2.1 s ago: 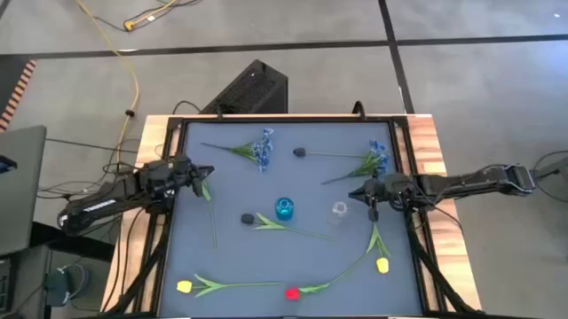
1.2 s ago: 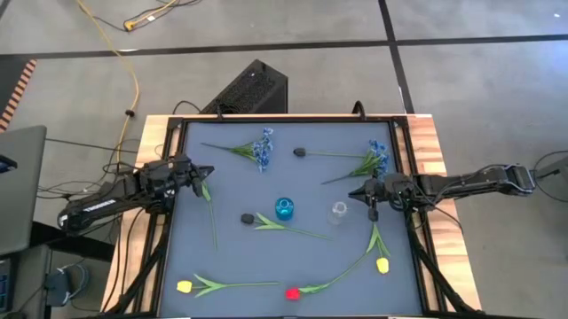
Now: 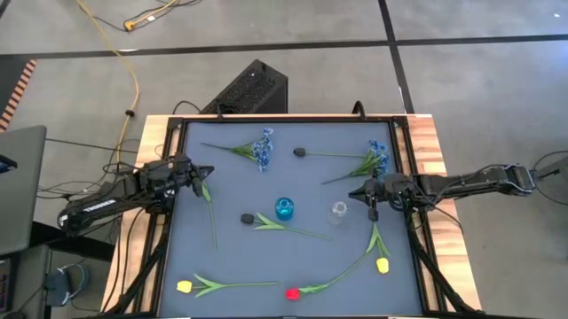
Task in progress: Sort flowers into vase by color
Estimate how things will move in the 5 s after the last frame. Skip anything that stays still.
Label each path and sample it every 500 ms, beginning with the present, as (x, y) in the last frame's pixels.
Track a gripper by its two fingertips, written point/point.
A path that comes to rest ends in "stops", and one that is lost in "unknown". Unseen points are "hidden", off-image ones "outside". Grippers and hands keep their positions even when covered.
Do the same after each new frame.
blue flower bunch: (250, 151) (250, 151) (250, 151) (250, 151) (250, 151) (250, 151) (250, 151) (249, 146) (264, 117) (271, 128) (276, 149)
robot's left gripper: (214, 169)/(214, 169) (214, 162)/(214, 162) (223, 163)/(223, 163) (231, 144)/(231, 144) (227, 136)/(228, 138) (227, 145)/(229, 154) (230, 150)/(230, 157) (228, 153)/(228, 153) (250, 133)/(250, 133) (279, 156)/(279, 156) (279, 183)/(279, 183)
robot's right gripper: (349, 196)/(349, 194) (348, 191)/(349, 189) (344, 175)/(345, 172) (342, 178)/(343, 176) (338, 190)/(338, 187) (338, 192)/(338, 189) (338, 191)/(338, 189) (339, 197)/(339, 195) (341, 207)/(340, 204) stops

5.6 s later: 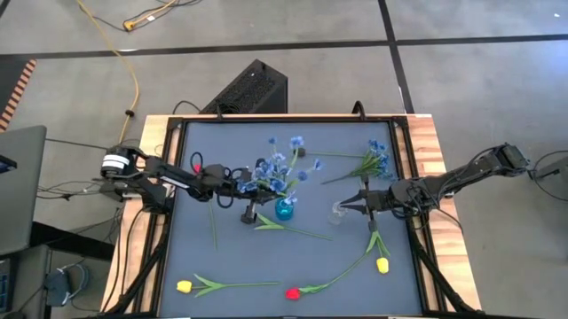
robot's left gripper: (286, 193)/(286, 194) (283, 189)/(283, 190) (283, 194)/(283, 195) (283, 195)/(282, 198) (280, 191)/(280, 201) (257, 185)/(256, 197) (236, 154)/(237, 165) (245, 108)/(251, 117) (298, 112)/(301, 122) (331, 154)/(330, 165) (335, 168)/(336, 178)

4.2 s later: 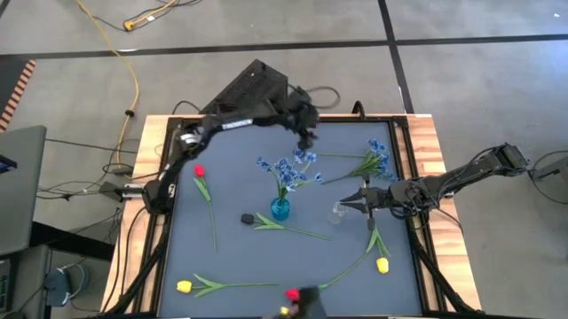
blue flower bunch: (368, 165) (368, 165) (369, 165) (369, 165) (369, 154) (368, 144) (367, 128) (355, 58) (309, 53) (292, 70) (276, 88)
robot's left gripper: (316, 129)/(317, 139) (333, 165)/(333, 176) (335, 171)/(337, 181) (333, 175)/(334, 185) (331, 176)/(331, 176) (330, 162)/(330, 162) (325, 141)/(325, 141) (310, 90)/(310, 90) (271, 102)/(271, 102) (235, 136)/(235, 136) (279, 135)/(279, 135)
robot's right gripper: (341, 204)/(340, 202) (342, 208)/(341, 205) (342, 208)/(341, 205) (342, 210)/(342, 208) (342, 211)/(342, 208) (344, 217)/(344, 214) (345, 219)/(345, 216) (344, 216)/(344, 213) (344, 216)/(344, 213) (345, 199)/(345, 196) (327, 149)/(327, 144)

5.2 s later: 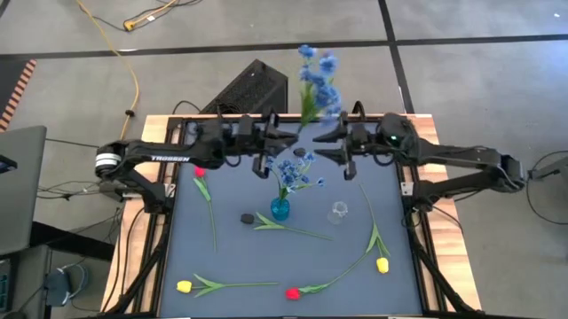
blue flower bunch: (316, 92) (327, 96) (325, 94) (321, 100) (311, 106) (299, 113) (295, 113) (287, 118) (273, 140) (260, 162) (251, 180)
robot's left gripper: (297, 138)/(297, 138) (306, 140)/(306, 140) (306, 136)/(306, 136) (308, 140)/(308, 142) (307, 146)/(307, 155) (307, 136)/(308, 145) (308, 143)/(308, 143) (295, 136)/(295, 136) (255, 155)/(255, 155) (257, 193)/(257, 193) (272, 195)/(272, 195)
robot's right gripper: (313, 152)/(312, 141) (298, 157)/(297, 139) (297, 148)/(297, 140) (298, 148)/(298, 148) (306, 158)/(306, 158) (304, 160)/(304, 160) (304, 161)/(304, 158) (315, 153)/(315, 145) (335, 167)/(335, 161) (331, 175)/(331, 169) (328, 177)/(329, 171)

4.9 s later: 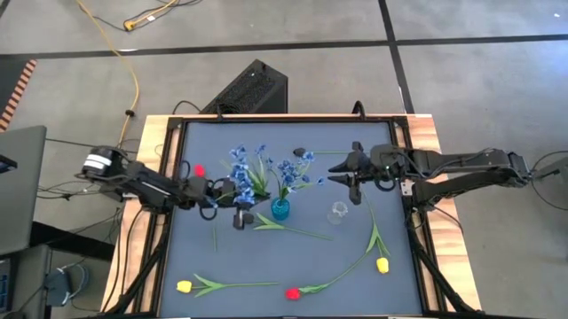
blue flower bunch: (249, 179) (260, 183) (270, 187) (275, 190) (271, 194) stops
robot's left gripper: (270, 196)/(270, 196) (275, 195)/(275, 195) (283, 200)/(283, 201) (281, 198)/(282, 205) (263, 205)/(261, 216) (234, 195)/(233, 205) (231, 184)/(230, 195) (240, 191)/(239, 202) (239, 197)/(238, 207) stops
robot's right gripper: (328, 178)/(329, 171) (328, 177)/(329, 171) (328, 178)/(329, 171) (330, 180)/(330, 173) (330, 179)/(330, 172) (328, 205)/(327, 198) (308, 245)/(307, 238) (293, 246)/(294, 239) (293, 236)/(295, 230) (298, 235)/(300, 229) (298, 240)/(298, 240)

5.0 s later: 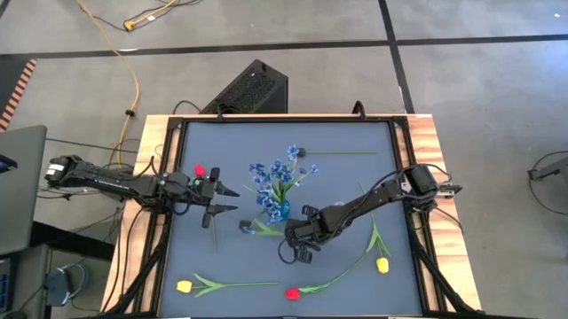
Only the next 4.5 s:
black tulip with leaves: (273, 231) (257, 247) (251, 237) (251, 233) (251, 232) (249, 222) (251, 221) (259, 216) (288, 200) (311, 186)
robot's left gripper: (239, 197)/(238, 207) (238, 196)/(237, 206) (224, 227)/(216, 237) (234, 220)/(229, 233) (267, 220)/(264, 233) (266, 223)/(263, 236) (265, 230)/(265, 230) (268, 219)/(268, 219) (294, 188)/(294, 188) (304, 191)/(304, 191)
robot's right gripper: (298, 240)/(298, 240) (287, 244)/(287, 244) (273, 238)/(273, 238) (271, 234)/(271, 233) (270, 232)/(270, 232) (269, 227)/(269, 227) (269, 229)/(269, 226) (292, 226)/(290, 217) (319, 229)/(318, 221) (322, 230)/(322, 223)

